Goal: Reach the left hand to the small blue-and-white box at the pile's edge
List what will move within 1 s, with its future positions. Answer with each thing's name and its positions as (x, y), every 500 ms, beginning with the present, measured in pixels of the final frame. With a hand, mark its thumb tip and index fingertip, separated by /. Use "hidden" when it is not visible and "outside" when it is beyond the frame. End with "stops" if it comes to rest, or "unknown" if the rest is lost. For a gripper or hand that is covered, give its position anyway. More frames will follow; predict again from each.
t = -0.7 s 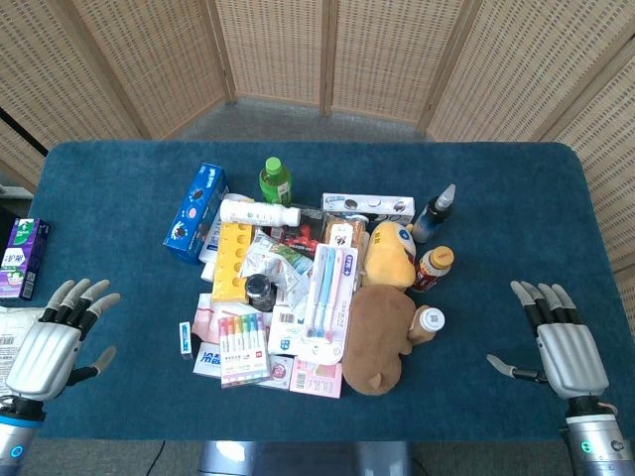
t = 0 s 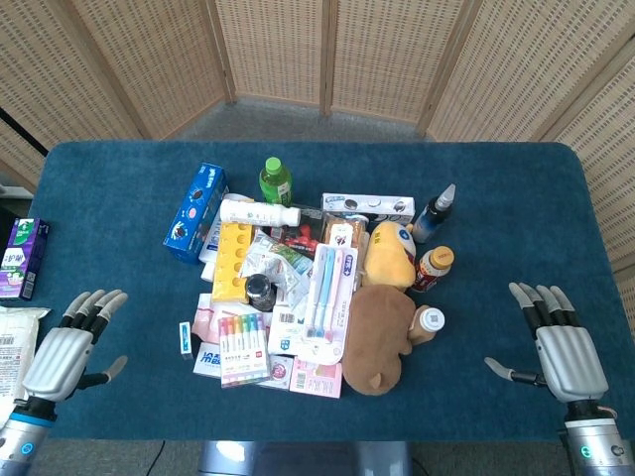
left robot hand: (126, 358)/(127, 296) (167, 366)/(168, 305) (197, 348)/(198, 312)
right robot hand: (486, 359)/(511, 285) (486, 361)/(512, 286) (505, 365)/(536, 291)

